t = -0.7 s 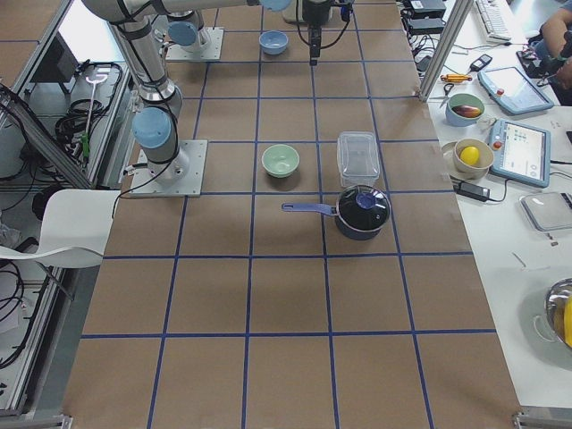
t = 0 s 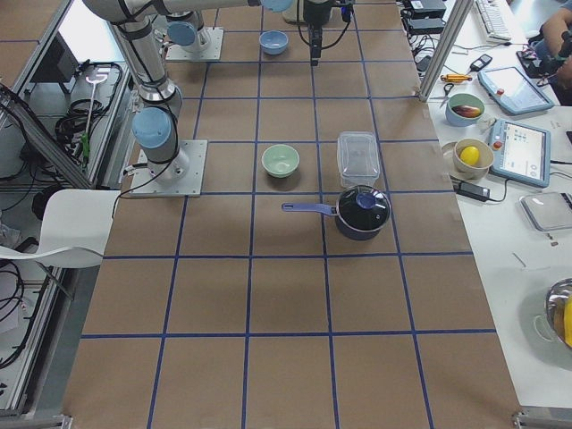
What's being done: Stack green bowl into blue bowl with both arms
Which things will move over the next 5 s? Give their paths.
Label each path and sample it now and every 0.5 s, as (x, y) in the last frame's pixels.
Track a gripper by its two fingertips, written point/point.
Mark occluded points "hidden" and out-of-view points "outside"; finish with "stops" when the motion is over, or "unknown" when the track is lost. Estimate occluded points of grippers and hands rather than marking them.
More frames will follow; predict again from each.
green bowl: (280, 161) (280, 161) (280, 161) (280, 161) (280, 161) (280, 161) (280, 161) (279, 161) (284, 151) (298, 127) (311, 102)
blue bowl: (273, 42) (273, 42) (273, 42) (273, 42) hidden hidden (304, 66) (315, 83) (319, 91) stops
left gripper: (315, 66)/(315, 62) (315, 70)/(315, 65) (316, 73)/(316, 68) (316, 77)/(316, 71) (315, 105)/(316, 100) (306, 141)/(307, 135) (290, 178)/(291, 171) (283, 179)/(284, 174) (288, 167)/(288, 164) (299, 142)/(299, 138) (310, 116)/(310, 113)
right gripper: outside outside outside (270, 55)/(271, 49) outside outside (310, 70)/(311, 67) (320, 84)/(319, 79) (324, 88)/(320, 82) outside outside

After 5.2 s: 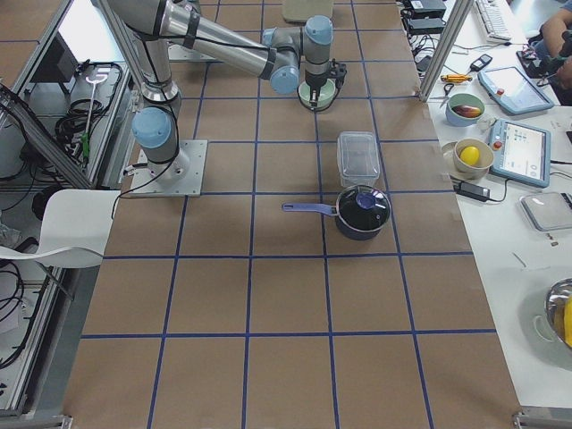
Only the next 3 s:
left gripper: (314, 106)/(314, 103) (315, 100)/(315, 96) (315, 94)/(316, 90) (316, 91)/(317, 85) (319, 83)/(320, 77) (318, 75)/(319, 69) (315, 68)/(315, 63)

